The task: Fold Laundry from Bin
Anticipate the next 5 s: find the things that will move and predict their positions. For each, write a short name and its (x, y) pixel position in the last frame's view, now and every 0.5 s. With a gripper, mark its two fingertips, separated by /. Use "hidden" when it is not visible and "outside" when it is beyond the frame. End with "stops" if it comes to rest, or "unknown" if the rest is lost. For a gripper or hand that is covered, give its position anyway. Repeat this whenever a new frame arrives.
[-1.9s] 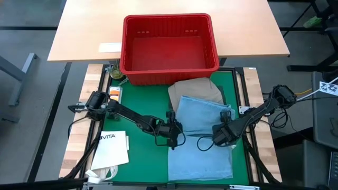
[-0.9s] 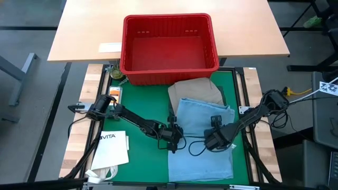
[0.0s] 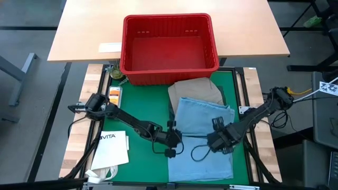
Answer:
left gripper: (176, 134)/(176, 142) (174, 148)/(172, 159) (174, 150)/(172, 159) (174, 153)/(172, 159) (173, 153)/(172, 158) (171, 155)/(170, 158) (170, 154)/(168, 160) (164, 159)/(160, 169) (160, 166)/(155, 177) (163, 168)/(158, 178) (164, 169)/(161, 175)
right gripper: (211, 137)/(212, 142) (218, 160)/(221, 169) (220, 166)/(224, 174) (222, 172)/(227, 178) (221, 173)/(224, 177) (214, 169)/(216, 171) (206, 164)/(207, 166) (203, 162)/(204, 165) stops

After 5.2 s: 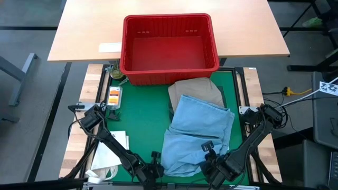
light blue shorts: (198, 138) (199, 139) (202, 132) (203, 126) (204, 121) (206, 119) stops
left gripper: (164, 170)/(162, 173) (164, 165)/(163, 168) (170, 148)/(170, 150) (176, 127)/(176, 130) (181, 109)/(181, 111) (182, 97)/(182, 100) (182, 96)/(182, 98) (181, 96)/(182, 99) (179, 93)/(182, 101) (178, 91)/(181, 100) (185, 94)/(187, 102)
right gripper: (203, 163)/(204, 166) (210, 169)/(211, 172) (222, 156)/(223, 159) (223, 140)/(224, 143) (223, 123)/(223, 126) (226, 112)/(226, 115) (226, 111)/(226, 115) (226, 111)/(226, 115) (225, 110)/(226, 118) (223, 110)/(225, 118) (218, 113)/(219, 119)

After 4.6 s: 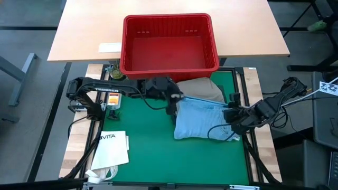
left gripper: (178, 90)/(180, 100) (187, 96)/(189, 102) (190, 97)/(192, 102) (192, 97)/(193, 101) (193, 102)/(193, 105) (192, 112)/(192, 115) (190, 115)/(191, 118) (187, 110)/(188, 114) (184, 103)/(185, 107) (183, 99)/(184, 104) (183, 99)/(184, 103)
right gripper: (223, 110)/(224, 118) (217, 113)/(217, 119) (215, 112)/(216, 117) (215, 111)/(215, 115) (214, 112)/(215, 116) (216, 113)/(217, 117) (216, 113)/(217, 117) (215, 113)/(215, 117) (214, 113)/(214, 116) (213, 109)/(214, 113) (212, 107)/(213, 111)

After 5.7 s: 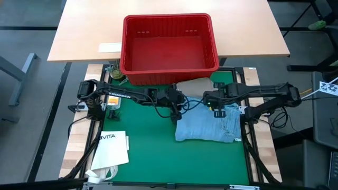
right gripper: (211, 103)/(212, 107) (214, 103)/(217, 105) (218, 102)/(223, 104) (221, 99)/(227, 101) (222, 98)/(229, 100) (221, 99)/(229, 101) (221, 99)/(229, 101) (220, 102)/(229, 104) (220, 105)/(228, 107) stops

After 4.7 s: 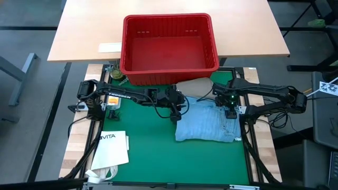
light blue shorts: (208, 120) (208, 120) (208, 121) (208, 121) (208, 121) (208, 121) (208, 121) (209, 122) (210, 124) stops
left gripper: (183, 98)/(184, 103) (183, 98)/(184, 103) (183, 98)/(184, 103) (183, 97)/(184, 103) (182, 95)/(184, 102) (183, 95)/(184, 103) (184, 96)/(183, 105) (186, 98)/(183, 107) (189, 102)/(185, 110) (190, 105)/(187, 110) (191, 106)/(189, 110)

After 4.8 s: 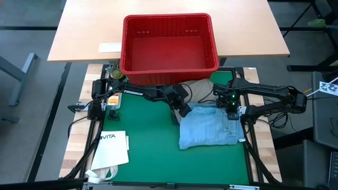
light blue shorts: (211, 125) (213, 125) (213, 123) (213, 123) (213, 124) (210, 119) (207, 113) (208, 108) (205, 103) stops
left gripper: (191, 106)/(188, 110) (192, 106)/(189, 110) (192, 105)/(190, 109) (192, 105)/(190, 109) (192, 107)/(190, 110) (192, 105)/(190, 107) (191, 101)/(190, 104) (191, 97)/(190, 100) (182, 87)/(180, 90) (179, 83)/(178, 86) (179, 82)/(177, 87)
right gripper: (222, 108)/(225, 109) (225, 107)/(227, 108) (225, 106)/(228, 107) (225, 106)/(228, 107) (225, 106)/(228, 107) (226, 100)/(228, 101) (227, 94)/(229, 95) (228, 89)/(231, 90) (218, 86)/(221, 87) (211, 86)/(214, 88) (209, 87)/(214, 88)

